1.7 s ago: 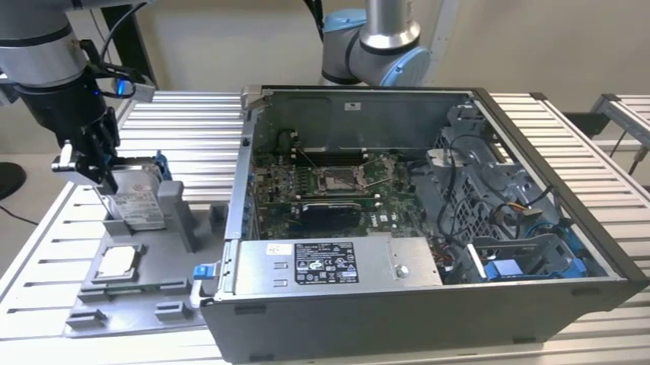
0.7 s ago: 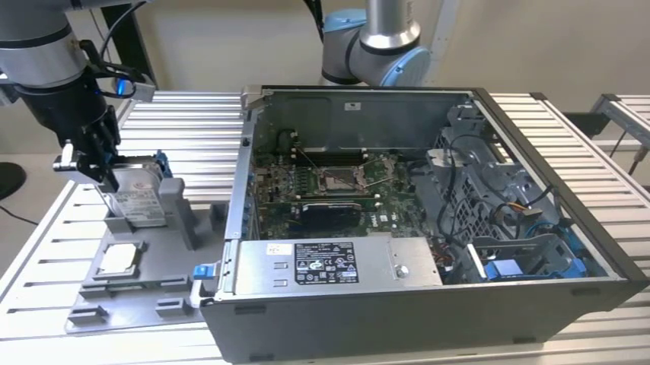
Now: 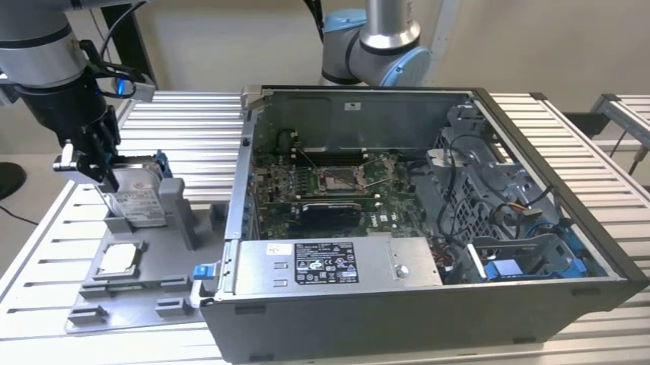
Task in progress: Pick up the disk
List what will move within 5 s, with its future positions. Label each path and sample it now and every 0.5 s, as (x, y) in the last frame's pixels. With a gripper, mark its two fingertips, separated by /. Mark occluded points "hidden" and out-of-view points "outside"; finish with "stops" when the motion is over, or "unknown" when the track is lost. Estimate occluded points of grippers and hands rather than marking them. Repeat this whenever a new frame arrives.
hard disk in blue caddy: (136, 194) (135, 192) (134, 190) (133, 187) (131, 183) (130, 180) (128, 176) (127, 174) (125, 172) (124, 170) (122, 166)
robot gripper: (109, 192)/(113, 184) (108, 190)/(112, 182) (107, 188)/(111, 180) (105, 185)/(109, 177) (103, 181)/(107, 173) (101, 178)/(105, 170) (100, 174)/(104, 166) (98, 172)/(102, 164) (96, 169)/(100, 161) (95, 167)/(99, 159) (93, 163)/(97, 155)

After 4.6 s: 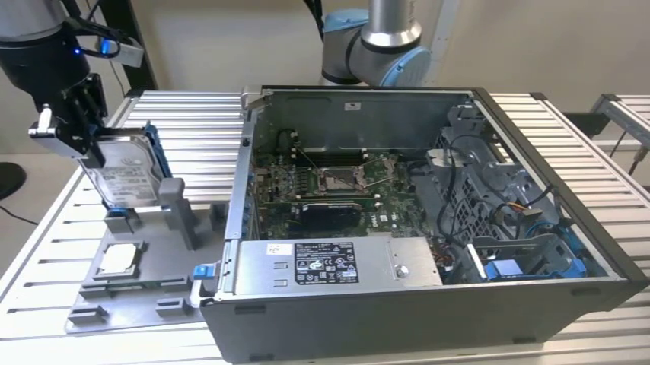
hard disk in blue caddy: (124, 169) (122, 165) (120, 161) (118, 157) (116, 151) (110, 138) (103, 124) (96, 110) (91, 98) (84, 81) (77, 67)
robot gripper: (94, 166)/(99, 158) (92, 162)/(96, 154) (90, 158)/(94, 150) (88, 153)/(92, 145) (85, 147)/(89, 139) (76, 134)/(81, 125) (67, 118)/(72, 111) (58, 103)/(64, 96) (50, 90)/(57, 83) (40, 72)/(48, 66) (31, 56)/(39, 50)

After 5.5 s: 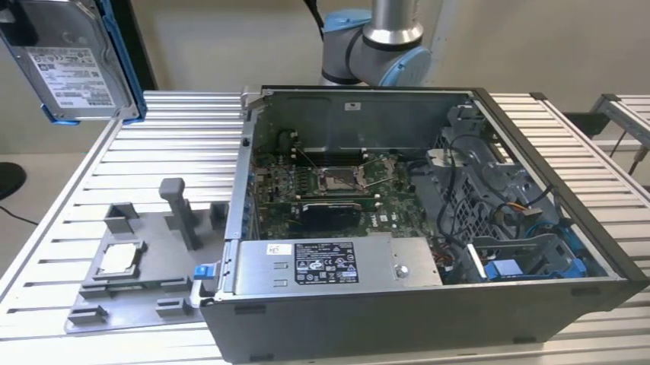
hard disk in blue caddy: (72, 56) (73, 56) (77, 56) (85, 56) (97, 56) (111, 56) (126, 56) (142, 56) (159, 56) (175, 57) (193, 57)
robot gripper: (24, 45)/(32, 39) (26, 45)/(34, 39) (29, 45)/(37, 39) (39, 45)/(47, 39) (54, 45)/(61, 39) (71, 45)/(77, 39) (88, 46)/(94, 40) (105, 46)/(111, 40) (124, 46)/(129, 40) (142, 46)/(147, 40) (162, 47)/(166, 41)

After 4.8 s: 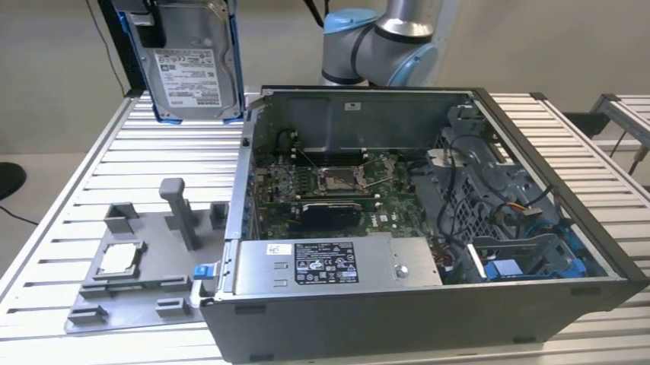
hard disk in blue caddy: (185, 57) (205, 57) (225, 57) (243, 57) (262, 57) (283, 58) (308, 58) (331, 59) (351, 59) (370, 60) (390, 60)
robot gripper: (153, 47)/(157, 41) (175, 47)/(179, 41) (197, 48)/(200, 41) (215, 48)/(217, 42) (234, 48)/(236, 42) (257, 49)/(258, 43) (284, 49)/(284, 43) (308, 50)/(308, 44) (329, 51)/(328, 44) (350, 51)/(349, 45) (371, 52)/(370, 46)

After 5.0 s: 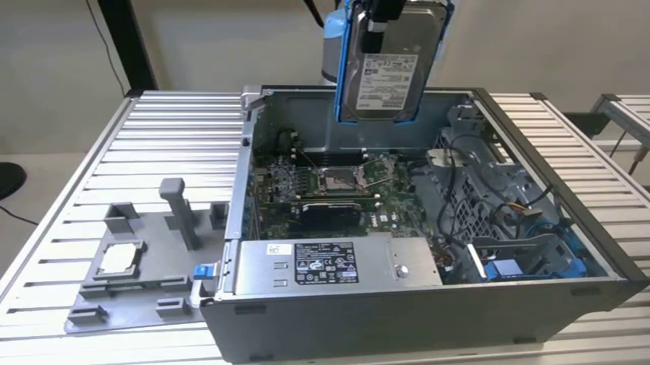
hard disk in blue caddy: (390, 60) (409, 60) (428, 61) (446, 62) (464, 62) (476, 63) (481, 63) (485, 63) (488, 64) (492, 68) (498, 73)
robot gripper: (371, 52)/(370, 46) (391, 52)/(389, 46) (411, 53)/(409, 47) (432, 54)/(429, 48) (450, 55)/(447, 49) (463, 56)/(460, 50) (468, 56)/(465, 50) (473, 56)/(469, 50) (475, 57)/(471, 51) (478, 61)/(474, 55) (483, 66)/(479, 60)

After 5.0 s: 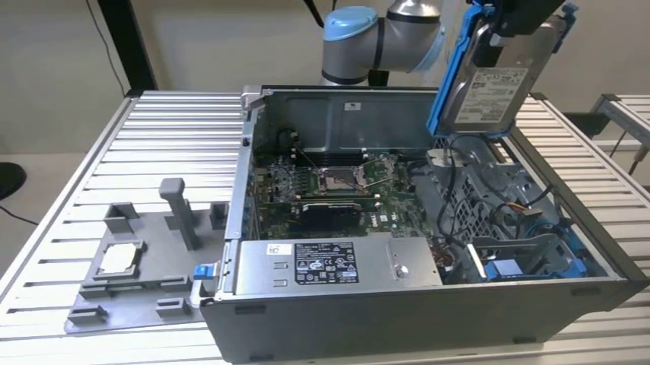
hard disk in blue caddy: (498, 73) (506, 79) (514, 85) (522, 91) (531, 98) (541, 105) (549, 112) (557, 118) (564, 124) (571, 130) (578, 136)
robot gripper: (483, 66)/(479, 60) (492, 72)/(487, 66) (500, 78)/(496, 72) (509, 85)/(504, 78) (518, 92)/(512, 84) (527, 100)/(522, 92) (537, 107)/(531, 99) (545, 114)/(539, 106) (554, 121)/(547, 112) (562, 127)/(556, 119) (571, 134)/(564, 125)

